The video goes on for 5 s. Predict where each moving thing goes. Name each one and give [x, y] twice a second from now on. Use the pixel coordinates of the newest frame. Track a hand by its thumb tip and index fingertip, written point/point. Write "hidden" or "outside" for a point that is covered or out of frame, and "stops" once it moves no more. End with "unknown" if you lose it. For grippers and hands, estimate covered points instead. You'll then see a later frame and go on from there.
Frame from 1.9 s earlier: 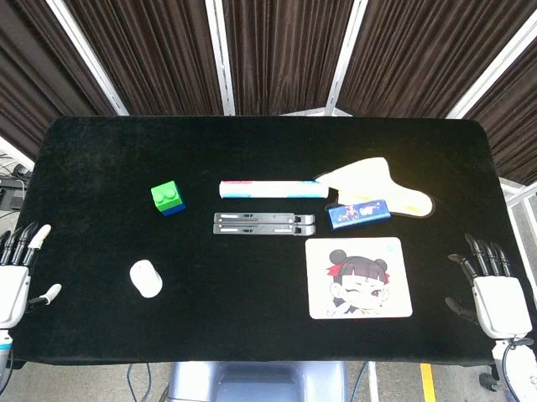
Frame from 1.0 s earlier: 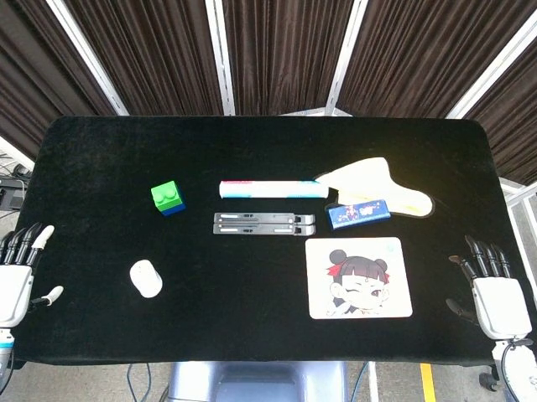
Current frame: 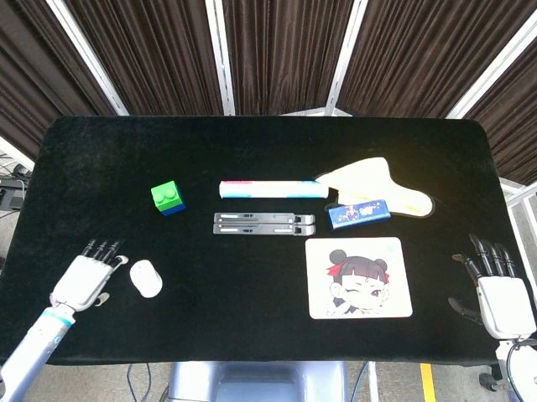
white computer mouse: [146, 278] [146, 278] [146, 278] [145, 279] [151, 273] [179, 261] [224, 253] [261, 249] [279, 252] [283, 253] [284, 253]
left robot hand: [108, 295]/[128, 260] [132, 294]/[161, 259] [134, 293]/[162, 260] [135, 293]/[159, 262] [142, 286]/[165, 256] [171, 273]/[195, 244] [216, 265]/[241, 237] [254, 260]/[281, 233] [271, 264]/[299, 238] [269, 265]/[300, 231] [214, 251]/[244, 206]
right robot hand: [449, 299]/[453, 256] [451, 297]/[456, 255] [451, 297]/[456, 255] [451, 297]/[455, 255] [452, 296]/[457, 254] [457, 294]/[464, 252] [467, 291]/[475, 249] [472, 288]/[482, 246] [474, 286]/[486, 245] [474, 286]/[485, 245] [468, 290]/[477, 249]

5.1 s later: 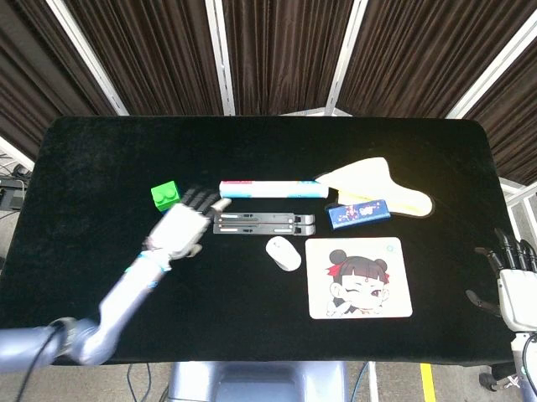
left robot hand: [201, 247]/[230, 200] [108, 279]/[124, 222] [50, 293]/[51, 232] [44, 291]/[41, 230] [37, 289]/[29, 226] [31, 287]/[20, 224] [27, 286]/[15, 223] [23, 285]/[9, 221] stops
right robot hand: [467, 291]/[475, 250] [455, 291]/[461, 249] [404, 285]/[406, 228] [332, 278]/[333, 223] [298, 271]/[303, 220] [287, 269]/[295, 219] [282, 267]/[293, 219] [279, 266]/[290, 221] [279, 267]/[286, 233] stops

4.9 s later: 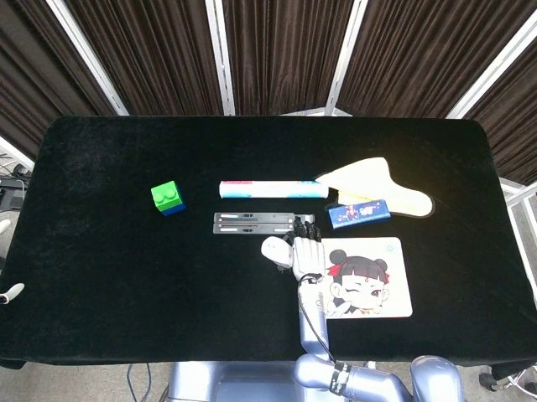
white computer mouse: [279, 251] [292, 246] [331, 246] [352, 255] [362, 262] [370, 268] [370, 272] [363, 274] [358, 275] stops
left robot hand: [23, 285]/[9, 220] [24, 285]/[12, 221] [29, 286]/[20, 222] [34, 286]/[25, 223] [35, 286]/[28, 223] [36, 287]/[30, 224] stops
right robot hand: [278, 267]/[284, 237] [289, 262]/[297, 232] [326, 263]/[339, 234] [347, 272]/[361, 243] [356, 278]/[372, 249] [363, 282]/[380, 255] [363, 286]/[380, 260] [356, 289]/[374, 258] [352, 290]/[377, 245] [347, 282]/[368, 234] [345, 281]/[363, 233]

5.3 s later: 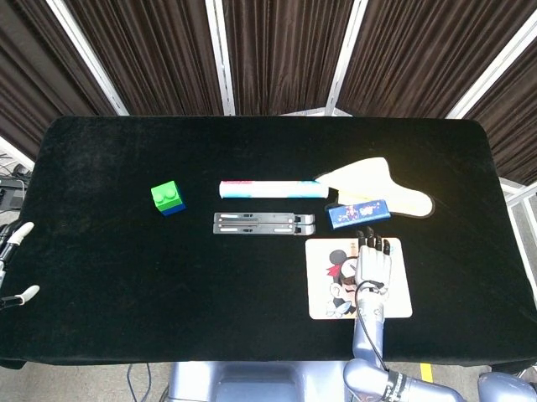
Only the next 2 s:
white computer mouse: [358, 273] [368, 274] stops
left robot hand: [39, 286]/[33, 224] [39, 288]/[33, 224] [39, 287]/[34, 224] [44, 290]/[36, 228] [49, 294]/[39, 234]
right robot hand: [344, 281]/[360, 232] [352, 273]/[371, 225] [358, 267]/[373, 217] [393, 272]/[406, 221] [435, 280]/[447, 227]

